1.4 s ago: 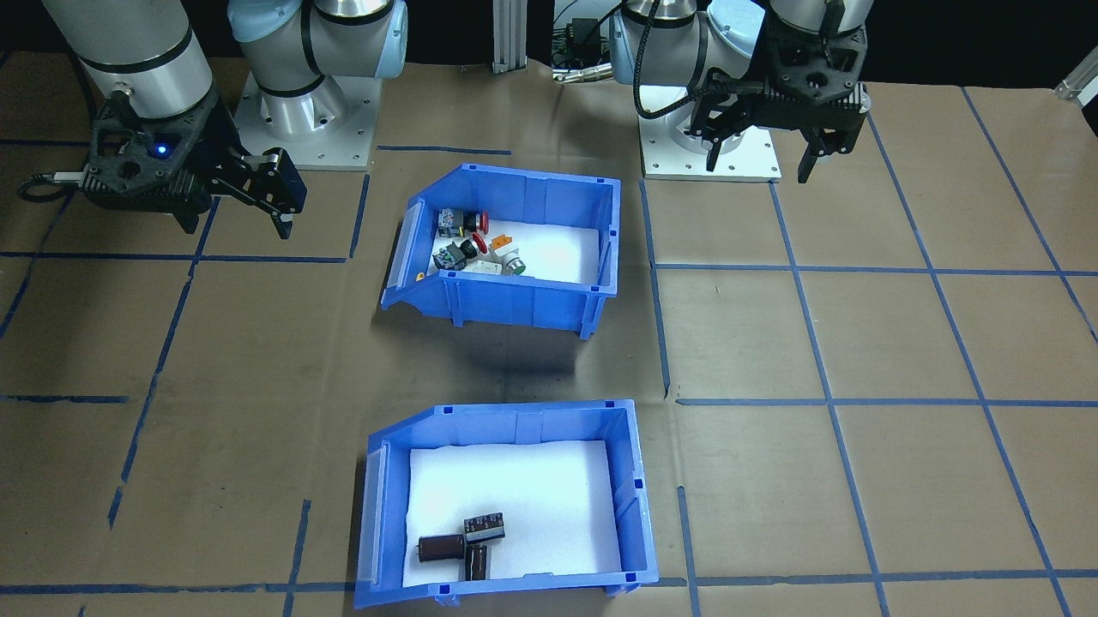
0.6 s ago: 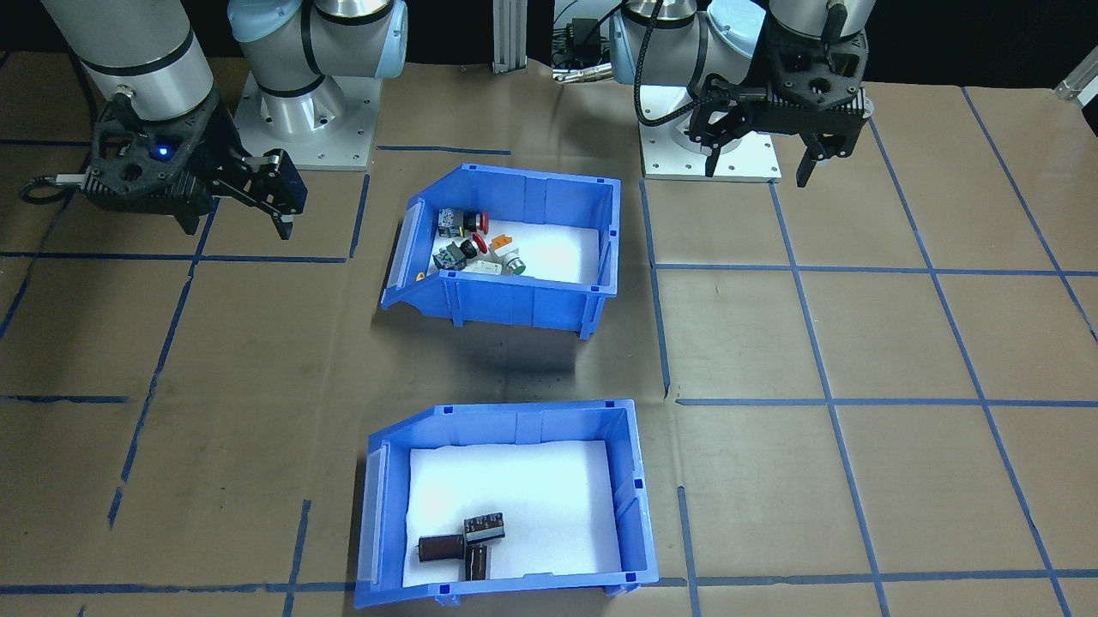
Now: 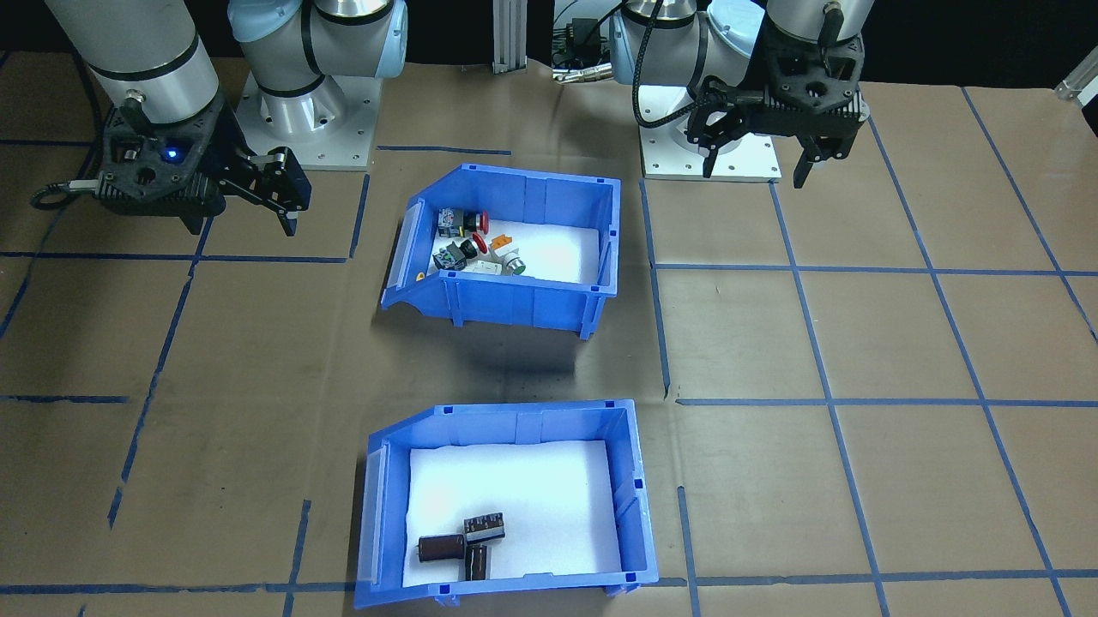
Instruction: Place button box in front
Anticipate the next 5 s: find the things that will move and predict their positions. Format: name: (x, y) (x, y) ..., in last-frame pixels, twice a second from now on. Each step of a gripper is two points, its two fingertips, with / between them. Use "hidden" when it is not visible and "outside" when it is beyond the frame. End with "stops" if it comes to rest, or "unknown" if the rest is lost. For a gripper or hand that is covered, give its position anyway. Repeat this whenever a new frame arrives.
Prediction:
blue bin with coloured push buttons: (506, 250) (506, 250) (506, 250) (506, 250) (506, 250) (506, 250) (506, 250) (506, 250) (506, 250) (508, 259) (512, 298)
blue bin with black capacitors: (508, 502) (508, 502) (508, 502) (508, 502) (508, 502) (508, 502) (508, 502) (508, 502) (471, 518) (358, 538) (228, 529)
left gripper: (196, 233)/(290, 235) (263, 301)/(332, 297) (331, 370)/(375, 359) (399, 438)/(417, 421) (447, 451)/(459, 432) (493, 457)/(501, 435) (537, 462)/(540, 439) (539, 448)/(539, 440) (505, 455)/(506, 447) (380, 474)/(384, 465) (231, 468)/(238, 460)
right gripper: (707, 177)/(798, 189) (700, 177)/(773, 176) (693, 178)/(748, 164) (685, 178)/(723, 152) (645, 185)/(672, 159) (601, 192)/(618, 169) (559, 199)/(565, 179) (545, 205)/(549, 191) (542, 202)/(544, 193) (535, 207)/(537, 200) (531, 241)/(532, 234)

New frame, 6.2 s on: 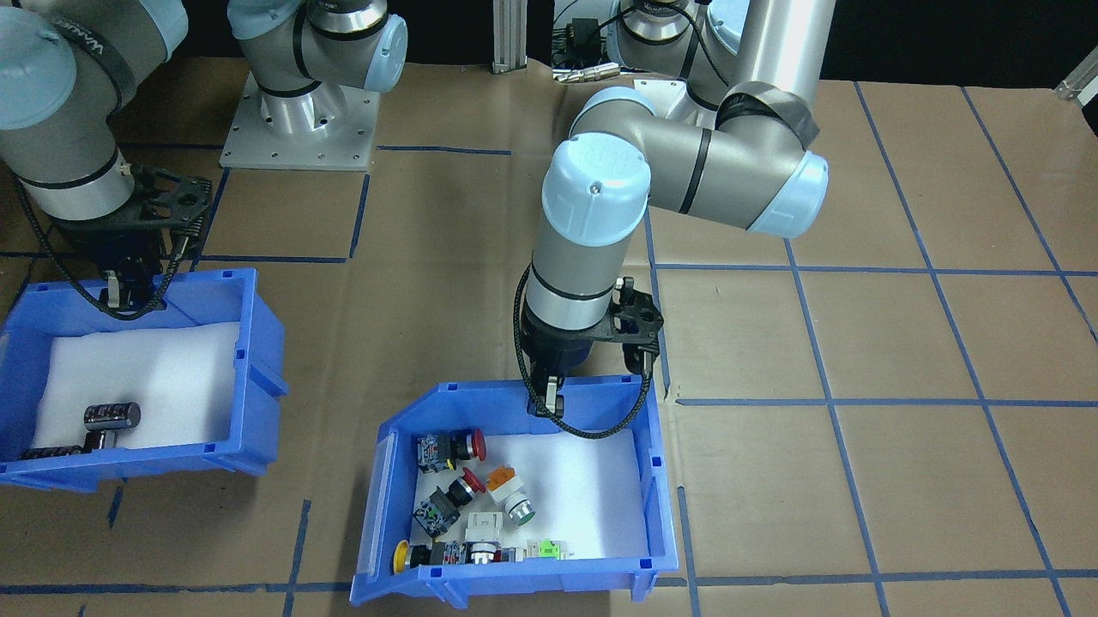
blue bin with coloured push buttons: (518, 492) (495, 496) (472, 500) (478, 499) stops
blue bin with black capacitors: (135, 379) (133, 376) (130, 374) (134, 367) (156, 355) (214, 328) (271, 301) (326, 279) (365, 275) (405, 272) (432, 273)
left gripper: (127, 310)/(132, 303) (122, 309)/(127, 303) (117, 308)/(122, 302) (123, 301)/(128, 294) (148, 288)/(153, 281) (216, 262)/(221, 256) (284, 237)/(288, 230) (346, 216)/(350, 209) (387, 215)/(390, 208) (428, 214)/(430, 208) (456, 218)/(458, 209)
right gripper: (546, 416)/(547, 408) (528, 427)/(531, 417) (512, 437)/(515, 426) (530, 424)/(539, 401) (561, 398)/(582, 369) (621, 347)/(665, 324) (681, 296)/(747, 278) (730, 254)/(814, 240) (735, 245)/(820, 232) (740, 236)/(825, 224) (733, 227)/(820, 217)

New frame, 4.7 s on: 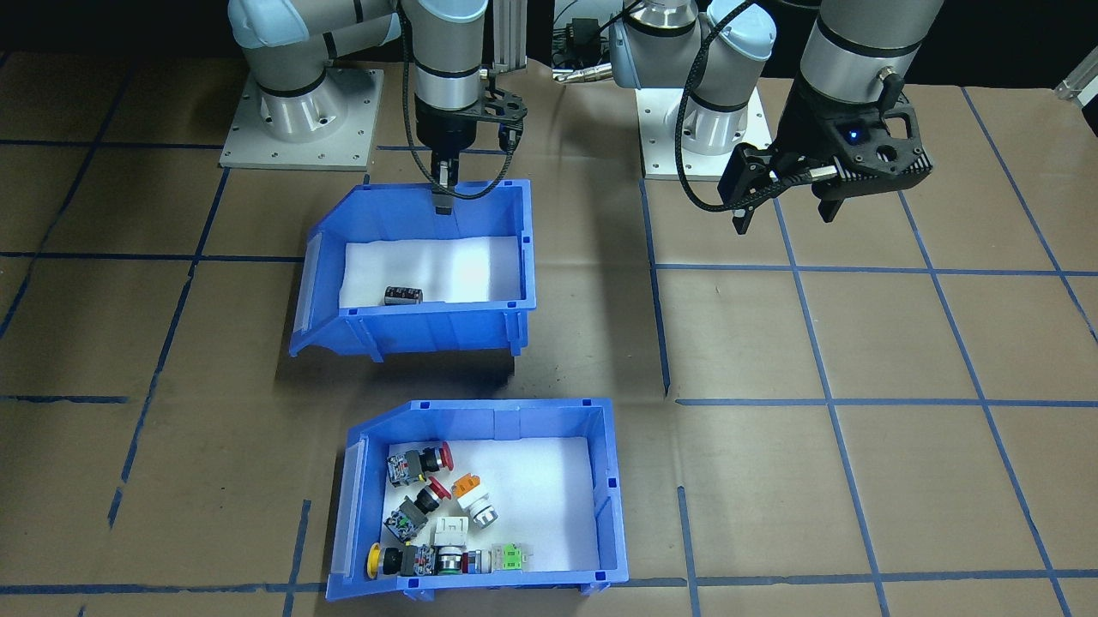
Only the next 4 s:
blue bin with black capacitors: (419, 271) (440, 274) (455, 276) stops
left gripper: (443, 214)/(444, 207) (463, 219)/(465, 210) (455, 223)/(464, 210) (383, 225)/(416, 200) (311, 227)/(367, 190) (253, 227)/(332, 192) (212, 227)/(312, 209) (206, 236)/(309, 234) (198, 236)/(299, 236)
right gripper: (741, 233)/(827, 221) (728, 224)/(816, 215) (718, 217)/(807, 210) (716, 215)/(805, 206) (715, 213)/(802, 202) (714, 209)/(800, 197) (714, 202)/(798, 190) stops

